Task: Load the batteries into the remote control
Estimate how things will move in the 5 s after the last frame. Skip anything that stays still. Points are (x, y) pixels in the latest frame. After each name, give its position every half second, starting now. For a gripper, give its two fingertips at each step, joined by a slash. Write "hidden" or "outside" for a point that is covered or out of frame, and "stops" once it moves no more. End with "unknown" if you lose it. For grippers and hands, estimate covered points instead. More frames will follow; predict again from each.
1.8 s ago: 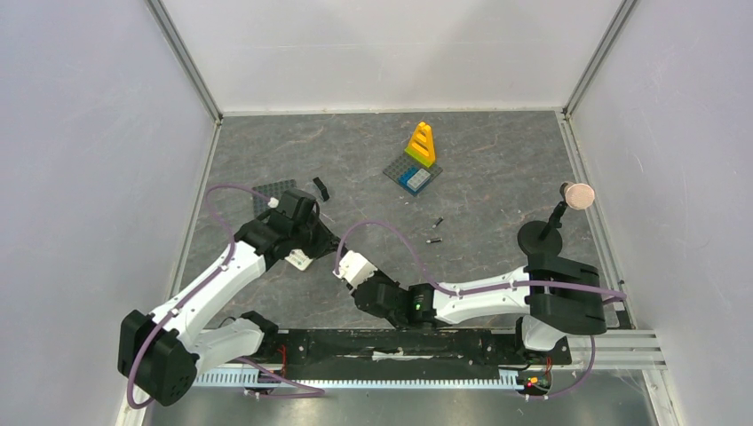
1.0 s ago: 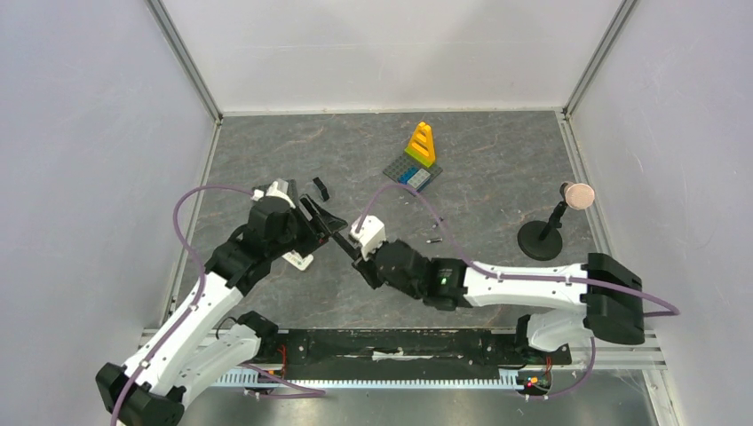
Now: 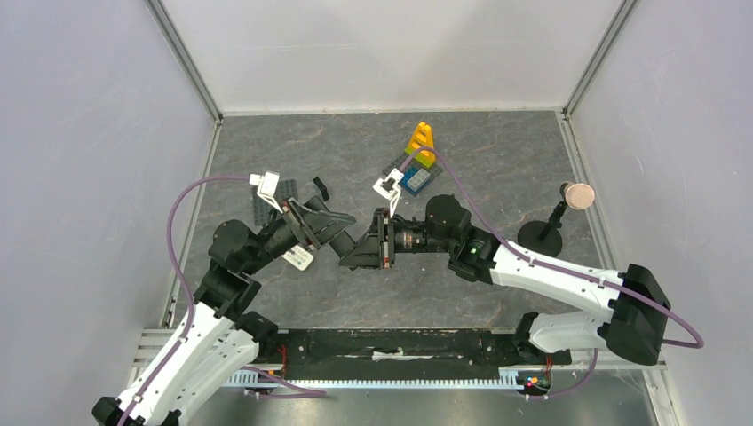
black battery cover: (344, 245) (351, 241) (352, 242) (357, 249) (362, 254) (356, 243) (351, 232) (352, 232) (355, 235) (359, 239) (374, 250)
robot's left gripper: (350, 215)/(354, 216) (355, 221)/(355, 222) (355, 221)/(356, 221) (355, 218)/(355, 219) (352, 227)/(353, 227) (346, 228)/(346, 228) (334, 211)/(335, 209) (335, 211)/(336, 209) (337, 213)/(338, 212) (339, 216)/(341, 216) (333, 224)/(335, 223)
robot's right gripper: (340, 260)/(341, 259) (345, 255)/(346, 254) (346, 252)/(349, 247) (345, 240)/(347, 239) (351, 249)/(351, 248) (351, 252)/(352, 250) (351, 254)/(357, 251) (346, 238)/(354, 238) (354, 240)/(356, 241) (358, 244)/(359, 244) (365, 244)/(366, 244)

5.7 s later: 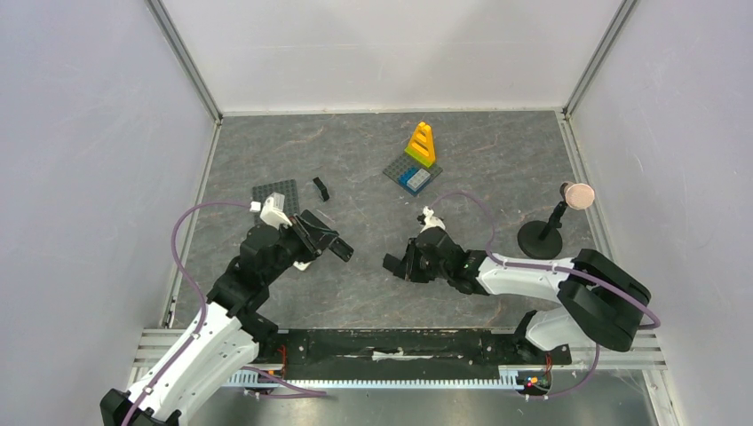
black remote control: (327, 237) (332, 239) (334, 240) (335, 240) (335, 240) (338, 239) (344, 234) stops
small black battery: hidden hidden hidden hidden hidden hidden (378, 237) (368, 242) (361, 247) stops
robot's left gripper: (333, 233)/(335, 232) (340, 236)/(342, 236) (340, 237)/(342, 236) (342, 239)/(344, 238) (343, 238)/(345, 238) (347, 237)/(349, 236) (355, 231)/(357, 231) stops
robot's right gripper: (395, 271)/(399, 272) (399, 266)/(418, 266) (411, 243)/(428, 230) (429, 249)/(441, 234) (430, 245)/(434, 241) (425, 227)/(425, 227) (386, 226)/(387, 225) (363, 248)/(364, 247) (362, 243)/(362, 242) (363, 247)/(364, 246) (360, 252)/(362, 249)

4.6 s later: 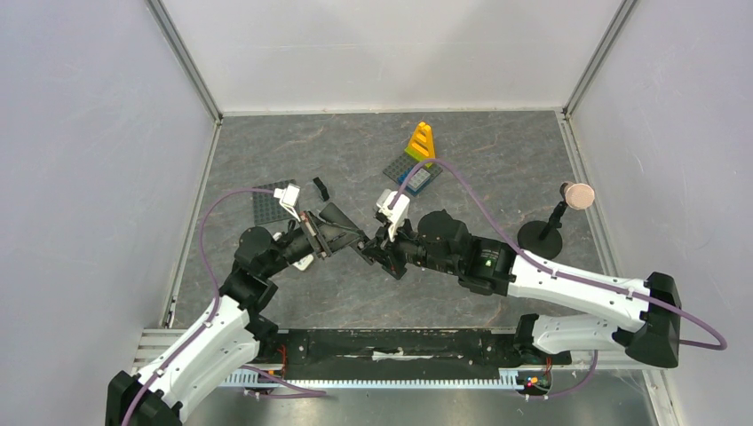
robot's right gripper: (363, 248)/(364, 247) (360, 252)/(362, 249) (360, 253)/(364, 247) (355, 261)/(370, 240) (362, 243)/(390, 222) (362, 261)/(384, 256) (354, 249)/(372, 249) (353, 242)/(367, 246) (356, 240)/(364, 243) stops

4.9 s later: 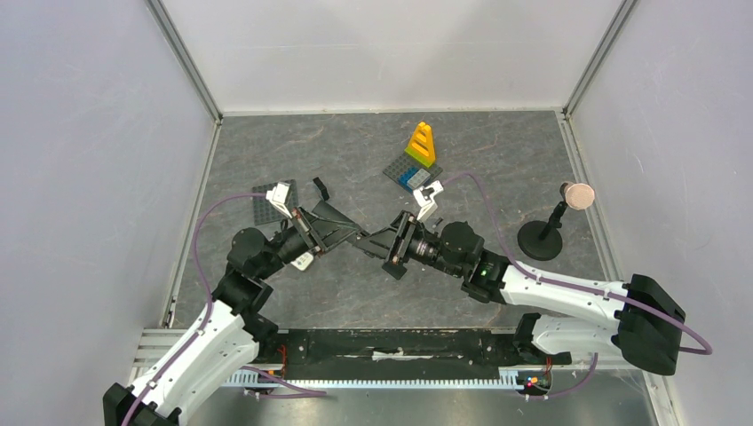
black remote control: (345, 228) (345, 227) (345, 228) (345, 229) (344, 231) (342, 239) stops
small black battery: (365, 245) (365, 244) (364, 244) (364, 245) (363, 248) (360, 258) (358, 261) (354, 254) stops
robot's left gripper: (357, 225)/(357, 224) (356, 223)/(357, 223) (357, 225)/(357, 225) (358, 226)/(358, 225) (357, 228)/(357, 227) (352, 237)/(352, 239) (353, 239)/(353, 241) (349, 231)/(350, 231) (344, 236)/(346, 236) stops
robot's right gripper: (354, 242)/(360, 243) (360, 234)/(369, 236) (364, 236)/(369, 237) (362, 237)/(364, 237) (360, 239)/(367, 238) (370, 243)/(377, 236) (372, 259)/(378, 244) (383, 231)/(401, 225) (432, 230)/(445, 231) (433, 221)/(444, 223) (436, 218)/(438, 219)

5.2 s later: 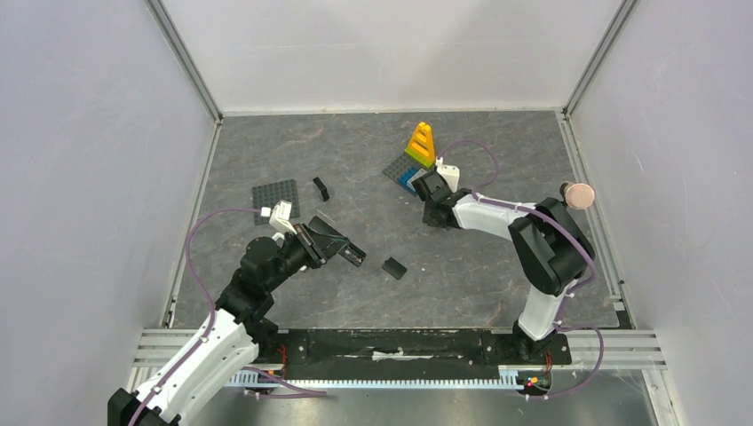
black remote control: (338, 241) (349, 242) (361, 242) (371, 242) stops
small black battery: (353, 254) (363, 256) (374, 258) stops
robot's left gripper: (345, 238)/(347, 238) (359, 244)/(360, 243) (378, 244)/(379, 243) stops
robot's right gripper: (435, 219)/(436, 219) (426, 224)/(427, 223) (403, 247)/(403, 247) (387, 253)/(388, 253) (387, 253)/(387, 252) (384, 251)/(385, 250) (387, 256)/(389, 255) (385, 260)/(388, 258) (383, 260)/(386, 256) (382, 261)/(391, 253) (378, 255)/(397, 240)

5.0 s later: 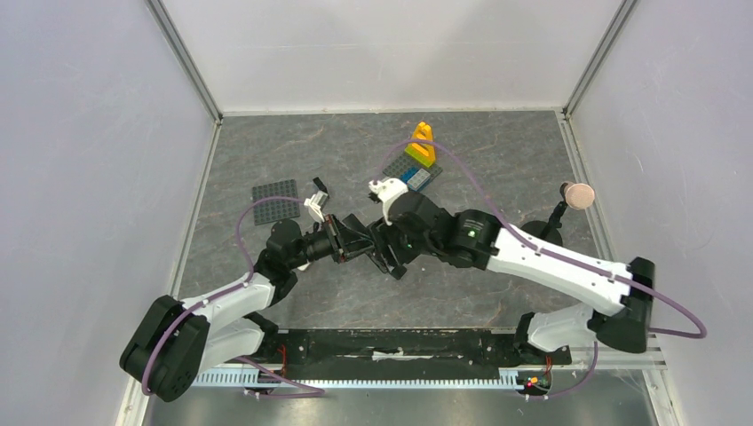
black remote control: (367, 244) (363, 235) (358, 226) (354, 219) (354, 219) (354, 219) (354, 220) (354, 224) (354, 233) (354, 242) (353, 245)
small black battery: (378, 261) (375, 251) (372, 241) (369, 232) (369, 232) (369, 232) (369, 233) (371, 239) (369, 249) (368, 260) (366, 265)
small black battery: (381, 259) (378, 248) (375, 238) (372, 228) (372, 228) (372, 228) (372, 229) (373, 235) (372, 246) (372, 257) (370, 263)
robot's left gripper: (378, 242)/(378, 241) (375, 229)/(374, 227) (368, 215)/(367, 213) (365, 213)/(364, 211) (364, 213)/(363, 211) (364, 213)/(363, 211) (365, 214)/(363, 212) (364, 220)/(363, 218) (362, 223)/(362, 221) (364, 241)/(365, 240) (365, 245)/(365, 244)
robot's right gripper: (378, 254)/(398, 240) (389, 248)/(415, 238) (388, 230)/(401, 225) (381, 231)/(391, 229) (380, 228)/(391, 225) (380, 228)/(390, 227) (380, 227)/(388, 228) (381, 230)/(385, 231) (375, 235)/(392, 237) (382, 249)/(405, 238) (369, 282)/(387, 258)

